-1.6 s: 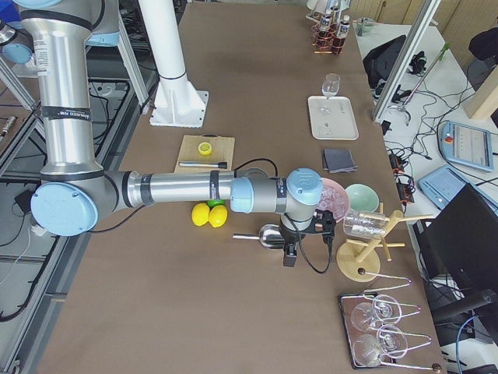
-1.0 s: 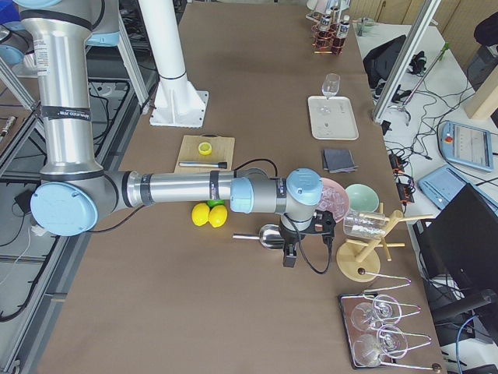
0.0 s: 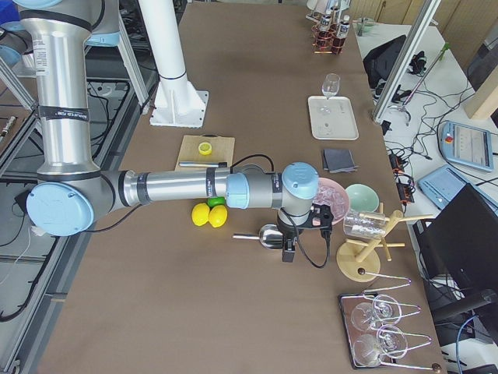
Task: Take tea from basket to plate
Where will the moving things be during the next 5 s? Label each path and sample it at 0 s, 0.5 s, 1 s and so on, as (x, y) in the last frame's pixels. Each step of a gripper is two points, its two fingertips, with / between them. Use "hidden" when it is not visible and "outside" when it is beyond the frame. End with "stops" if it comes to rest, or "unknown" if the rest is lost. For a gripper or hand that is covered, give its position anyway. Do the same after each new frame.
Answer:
robot's left gripper: outside/(277, 4) outside/(277, 2) outside outside outside outside outside outside outside outside outside
robot's right gripper: (286, 232)/(286, 259) (280, 227)/(280, 253) (279, 227)/(279, 254) (279, 228)/(279, 254) (279, 228)/(279, 254) (279, 228)/(279, 254) (279, 228)/(279, 254) (279, 228)/(279, 254) (278, 226)/(279, 252) (278, 226)/(278, 252) (271, 232)/(270, 259)

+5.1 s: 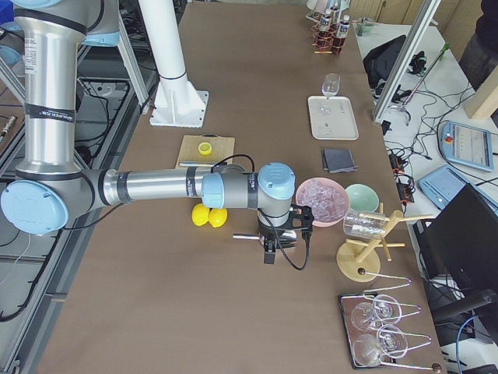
tea bottle with white cap: (340, 35) (337, 33) (332, 29) (323, 34) (310, 54) (296, 66) (282, 78) (272, 89) (271, 99) (266, 103) (265, 105)
copper wire basket: (328, 34) (325, 31) (321, 26) (312, 31) (296, 49) (283, 59) (270, 68) (261, 79) (261, 90) (256, 93) (255, 94)
tea bottle with white cap: (323, 30) (320, 26) (314, 22) (303, 27) (288, 47) (275, 57) (262, 66) (253, 77) (252, 87) (247, 89) (247, 91)
tea bottle with white cap: (334, 26) (331, 23) (327, 19) (318, 23) (303, 41) (292, 50) (280, 58) (272, 68) (272, 77) (267, 80) (267, 81)
robot's left gripper: outside outside outside outside (295, 13)/(299, 12) (285, 19)/(290, 18) (273, 33)/(278, 33) (266, 44)/(270, 44) (262, 56)/(266, 56) (262, 59)/(267, 59) (260, 62)/(264, 63)
robot's right gripper: (270, 233)/(269, 260) (268, 233)/(266, 260) (270, 225)/(270, 252) (271, 223)/(272, 249) (272, 221)/(273, 247) (272, 221)/(272, 247) (271, 222)/(272, 248) (270, 223)/(270, 249) (270, 223)/(270, 250) (274, 212)/(275, 238) (289, 173)/(296, 197)

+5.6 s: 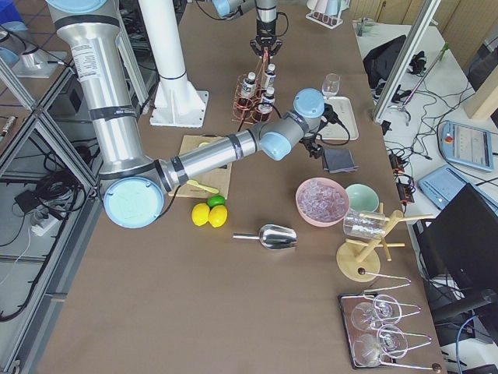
robot's right gripper: (295, 137)/(311, 153) (298, 122)/(317, 133) (290, 103)/(311, 107) (276, 87)/(296, 93) (264, 79)/(282, 86) (258, 83)/(276, 90) (259, 87)/(275, 93) (264, 88)/(273, 92) (270, 88)/(277, 90) (275, 77)/(282, 80) (288, 59)/(295, 62)

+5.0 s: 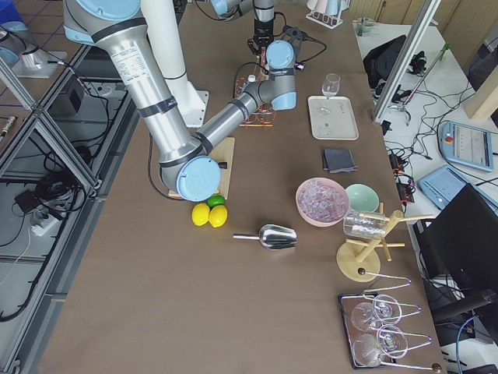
tea bottle with white cap: hidden (321, 94) (330, 102) (337, 110) (337, 113) (338, 116) stops
copper wire basket: (256, 97) (257, 94) (269, 78) (286, 59) (300, 47) (314, 35) (322, 28) (324, 25) (325, 25) (325, 29) (325, 34)
tea bottle with white cap: (248, 94) (249, 91) (261, 74) (277, 54) (292, 42) (306, 30) (315, 23) (318, 21) (319, 21) (319, 26) (318, 30)
tea bottle with white cap: hidden (268, 82) (280, 65) (295, 45) (309, 35) (323, 25) (331, 19) (333, 17) (335, 18) (335, 22) (335, 27)
robot's left gripper: (259, 65)/(263, 65) (260, 63)/(264, 64) (269, 45)/(274, 45) (289, 16)/(293, 16) outside outside outside outside outside outside outside
robot's right gripper: (288, 60)/(295, 63) (313, 62)/(320, 65) (338, 78)/(345, 80) (335, 91)/(341, 93) (334, 94)/(340, 96) (334, 94)/(341, 96) (334, 90)/(348, 95) (333, 88)/(351, 96) (339, 100)/(358, 109) (348, 120)/(368, 131) (334, 164)/(349, 182)

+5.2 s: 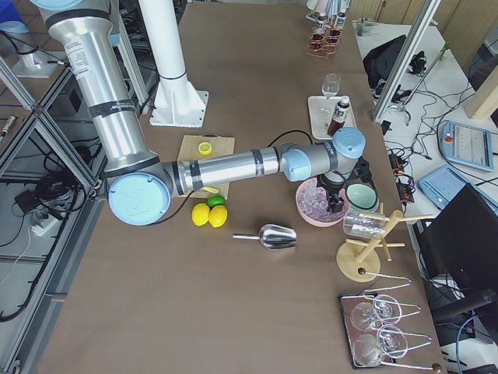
robot's right gripper: (321, 185)/(332, 206) (313, 187)/(321, 210) (306, 179)/(313, 201) (283, 193)/(286, 216) (274, 224)/(275, 249) (271, 240)/(274, 268) (270, 243)/(273, 271) (271, 242)/(274, 270) (271, 241)/(274, 268) (272, 241)/(273, 269) (276, 239)/(274, 267)

